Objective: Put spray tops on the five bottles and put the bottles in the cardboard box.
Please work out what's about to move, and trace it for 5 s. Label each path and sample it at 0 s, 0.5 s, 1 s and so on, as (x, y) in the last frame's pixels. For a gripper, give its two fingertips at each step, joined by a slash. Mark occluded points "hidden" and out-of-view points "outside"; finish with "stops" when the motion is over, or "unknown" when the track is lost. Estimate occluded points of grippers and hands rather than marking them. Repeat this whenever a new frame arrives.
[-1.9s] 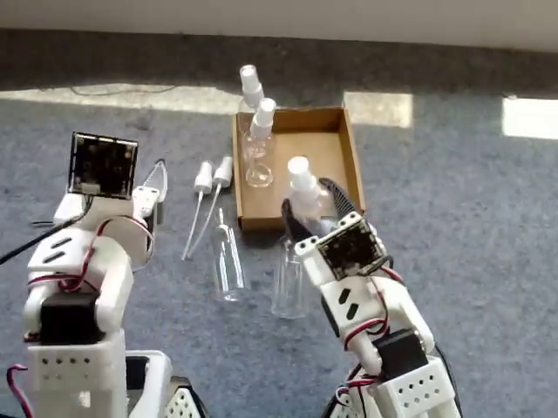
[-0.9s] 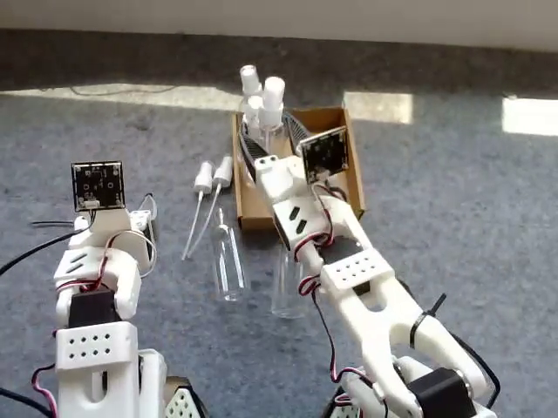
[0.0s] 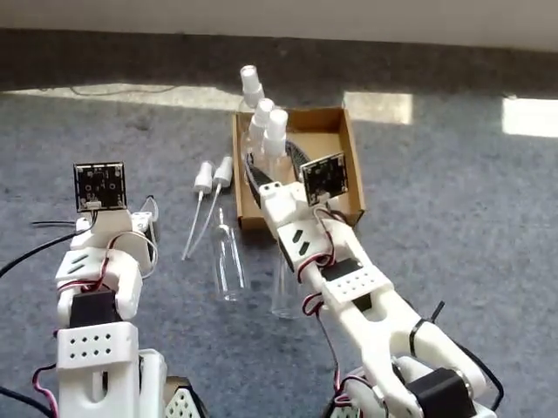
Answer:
clear plastic bottle: (274, 170) (258, 177) (259, 177) (260, 178) (262, 176) (264, 173) (265, 175) (264, 183) (262, 191) stops
white spray top with tube: (275, 145) (257, 152) (258, 152) (260, 156) (263, 154) (267, 151) (267, 153) (265, 162) (262, 171) stops
right gripper: (247, 156)/(286, 141) (232, 163)/(269, 148) (234, 163)/(270, 148) (235, 165)/(272, 151) (238, 163)/(275, 149) (241, 159)/(279, 146) (243, 160)/(280, 147) (241, 169)/(277, 156) (239, 178)/(274, 163) (240, 179)/(274, 161) (241, 179)/(276, 159)

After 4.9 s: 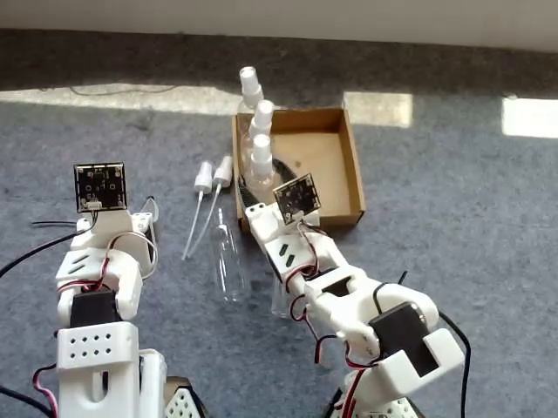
clear plastic bottle: (262, 190) (267, 191) (270, 192) (270, 192) (270, 192) (270, 192) (274, 191) (284, 189) (302, 181) (316, 172) (316, 172)
white spray top with tube: (262, 170) (269, 174) (273, 175) (273, 174) (272, 175) (272, 175) (279, 174) (296, 172) (342, 177) (377, 183) (378, 182)
clear plastic bottle: (290, 273) (290, 273) (290, 273) (290, 273) (290, 273) (290, 273) (296, 275) (310, 278) (388, 279) (454, 269) (459, 264)
left gripper: (119, 199)/(152, 197) (119, 199)/(152, 197) (119, 199)/(152, 197) (112, 198)/(145, 195) (100, 212)/(131, 209) (97, 235)/(126, 232) (99, 235)/(127, 232) (99, 235)/(127, 232) (105, 234)/(134, 231) (112, 233)/(140, 231) (112, 233)/(140, 231)
right gripper: (241, 179)/(275, 159) (242, 177)/(283, 156) (240, 161)/(287, 137) (233, 148)/(285, 116) (243, 191)/(293, 158) (267, 247)/(307, 227) (278, 265)/(312, 252) (295, 269)/(323, 260) (372, 266)/(403, 266) (439, 253)/(472, 261) (443, 249)/(477, 256)

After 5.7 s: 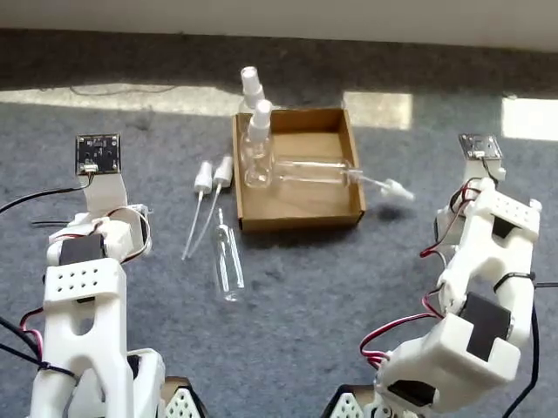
clear plastic bottle: (316, 172) (316, 172) (316, 172) (316, 172) (316, 172) (316, 172) (316, 163) (313, 159) (313, 155) (313, 152) (313, 150)
right gripper: (444, 248)/(482, 255) (447, 225)/(486, 233) (411, 176)/(454, 187) (316, 140)/(353, 166) (304, 155)/(336, 182) (305, 158)/(336, 184) (307, 155)/(333, 183) (307, 154)/(331, 180) (305, 154)/(327, 182) (304, 153)/(322, 183) (302, 151)/(317, 183)

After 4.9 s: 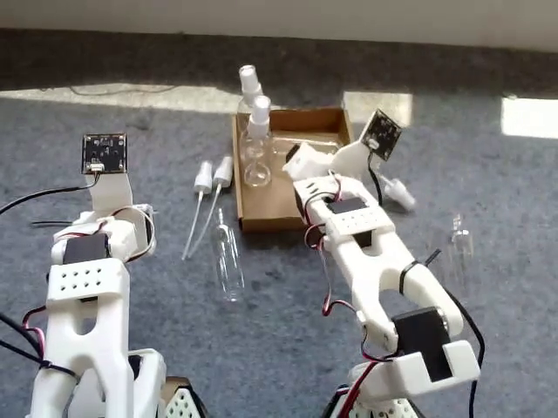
clear plastic bottle: (313, 150) (313, 150) (313, 150) (313, 149) (313, 148) (318, 136) (333, 100) (385, 150) (423, 207) (419, 226) (416, 241)
white spray top with tube: (382, 180) (382, 180) (382, 180) (382, 180) (383, 175) (393, 146) (414, 114) (446, 171) (424, 203) stops
right gripper: (303, 152)/(318, 185) (300, 147)/(314, 178) (297, 141)/(311, 173) (302, 138)/(314, 169) (314, 133)/(321, 164) (325, 121)/(328, 151) (339, 84)/(342, 115) (384, 132)/(385, 165) (402, 219)/(435, 201) (399, 234)/(433, 217) (396, 245)/(430, 229)

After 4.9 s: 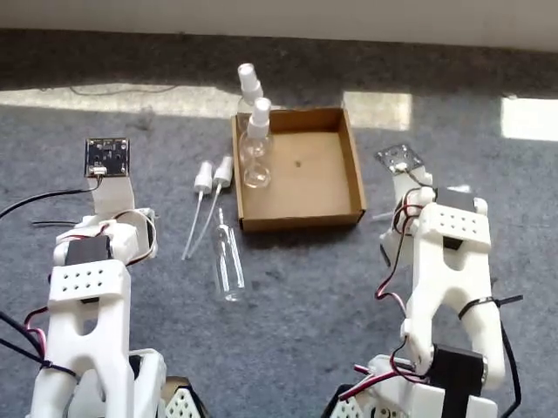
clear plastic bottle: (417, 241) (412, 239) (404, 250) (397, 261) (376, 276) (360, 287) (356, 291) stops
left gripper: (119, 235)/(147, 233) (119, 235)/(147, 233) (127, 215)/(156, 215) (136, 195)/(164, 196) (158, 176)/(184, 179) (176, 168)/(201, 172) (184, 169)/(208, 172) (189, 172)/(210, 175) (194, 175)/(209, 179) (196, 175)/(210, 179) (193, 180)/(209, 183)
right gripper: (397, 246)/(431, 230) (393, 240)/(425, 227) (385, 250)/(418, 236) (376, 260)/(411, 244) (354, 273)/(389, 256) (336, 284)/(371, 266) (332, 289)/(367, 270) stops

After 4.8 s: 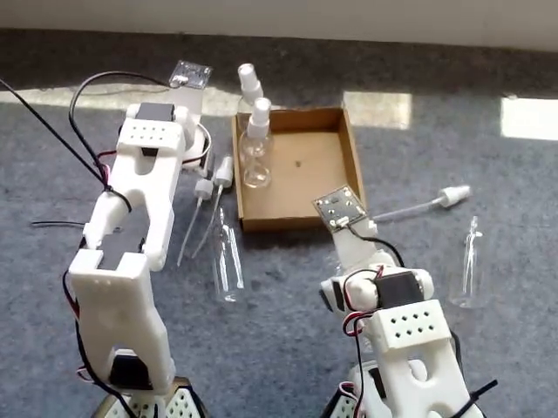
clear plastic bottle: (357, 293) (357, 293) (354, 292) (308, 268) (282, 261) (280, 255) (282, 253) (285, 252) (295, 247) (304, 241) (304, 241)
white spray top with tube: (195, 212) (193, 218) (147, 200) (126, 192) (178, 174) (237, 153) (265, 155) (269, 152) (287, 173) (304, 193) (300, 204)
left gripper: (196, 175)/(211, 179) (189, 186)/(206, 189) (143, 172)/(161, 173) (117, 159)/(148, 160) (166, 142)/(205, 146) (227, 113)/(264, 120) (255, 115)/(288, 122) (258, 112)/(291, 119) (277, 138)/(308, 146) (296, 163)/(325, 173) (285, 157)/(320, 173)
right gripper: (334, 292)/(369, 273) (334, 292)/(369, 273) (330, 290)/(364, 271) (274, 268)/(310, 243) (248, 262)/(285, 237) (253, 257)/(292, 235) (250, 245)/(292, 225) (253, 242)/(293, 221) (264, 241)/(305, 218) (276, 240)/(316, 216) (275, 240)/(315, 215)

